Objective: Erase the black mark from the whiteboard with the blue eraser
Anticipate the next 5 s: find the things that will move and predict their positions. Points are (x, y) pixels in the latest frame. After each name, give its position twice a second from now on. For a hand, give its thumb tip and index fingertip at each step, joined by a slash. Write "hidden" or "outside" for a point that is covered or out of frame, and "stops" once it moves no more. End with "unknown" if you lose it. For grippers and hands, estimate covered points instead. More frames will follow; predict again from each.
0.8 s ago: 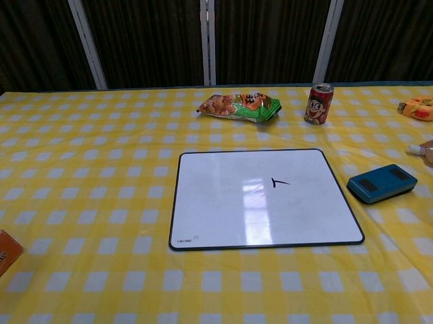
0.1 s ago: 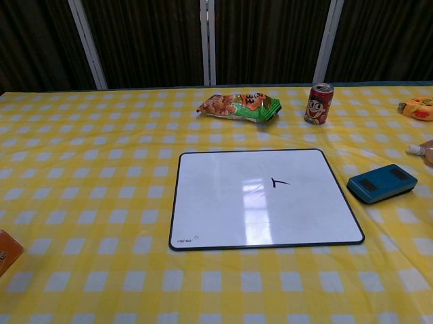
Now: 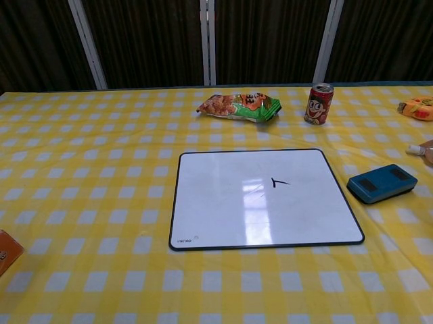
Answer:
blue eraser: (382, 184) (382, 184) (382, 184) (382, 184) (382, 184) (383, 186) (368, 179) (308, 183) (257, 188) (247, 195) (271, 185)
right hand: outside (432, 200)/(383, 148) (417, 199)/(371, 153) (400, 203)/(361, 164) (391, 202)/(361, 171) (388, 203)/(364, 176) (367, 193)/(350, 168) (306, 198)/(291, 171) (255, 203)/(240, 175) (249, 209)/(229, 183) (270, 199)/(255, 174)

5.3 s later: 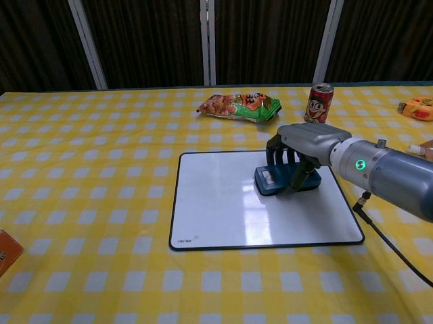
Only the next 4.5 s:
blue eraser: (288, 178) (242, 214) (259, 193) (297, 173) (303, 180) (275, 201) (290, 186) (332, 165) (377, 165) (382, 171)
right hand: (284, 193)/(271, 167) (240, 232)/(223, 202) (259, 208)/(241, 181) (291, 188)/(281, 162) (298, 195)/(285, 169) (274, 218)/(256, 189) (289, 202)/(271, 175) (326, 181)/(313, 154) (373, 181)/(357, 149) (394, 185)/(365, 144)

